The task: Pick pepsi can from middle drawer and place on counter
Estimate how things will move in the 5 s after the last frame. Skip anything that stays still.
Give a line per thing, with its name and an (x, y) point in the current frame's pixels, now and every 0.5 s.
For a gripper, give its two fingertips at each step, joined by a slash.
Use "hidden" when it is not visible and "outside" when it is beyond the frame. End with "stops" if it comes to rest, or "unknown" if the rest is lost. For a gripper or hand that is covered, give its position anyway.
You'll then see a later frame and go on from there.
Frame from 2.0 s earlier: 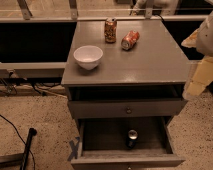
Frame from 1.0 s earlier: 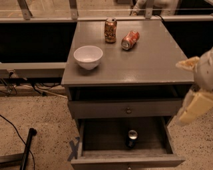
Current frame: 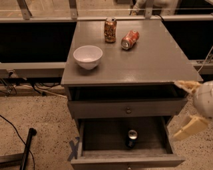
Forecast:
robot gripper: (175, 83)/(171, 138) (181, 94)/(170, 147) (178, 101)/(165, 151) (171, 111)/(155, 154) (162, 126)/(144, 162) (158, 127)/(141, 163) (151, 126)/(136, 163) (146, 128)/(132, 161) (143, 128)/(128, 158) (141, 126)/(125, 154) (138, 124)/(122, 149)

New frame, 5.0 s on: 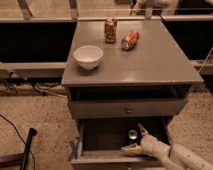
blue Pepsi can: (132, 139) (134, 138) (137, 137) (144, 133) (159, 124) (159, 124) (159, 123) (165, 113) (171, 104) (173, 89) (169, 64)
robot gripper: (138, 124)/(122, 149) (138, 124)/(126, 144) (138, 125)/(129, 139) (143, 123)/(137, 133) (157, 114)/(152, 126) (156, 113)/(153, 126) (156, 113)/(153, 126) (159, 102)/(159, 118) (162, 92)/(166, 110) (164, 76)/(168, 95) (163, 50)/(164, 65)

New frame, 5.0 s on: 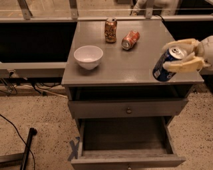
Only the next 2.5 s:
blue Pepsi can: (169, 64) (162, 54) (154, 51) (154, 54) (153, 56) (153, 58)
robot gripper: (163, 50)/(164, 65) (158, 39)/(156, 53) (153, 37)/(147, 48) (152, 40)/(146, 52) (151, 43)/(145, 55) (150, 45)/(144, 57)

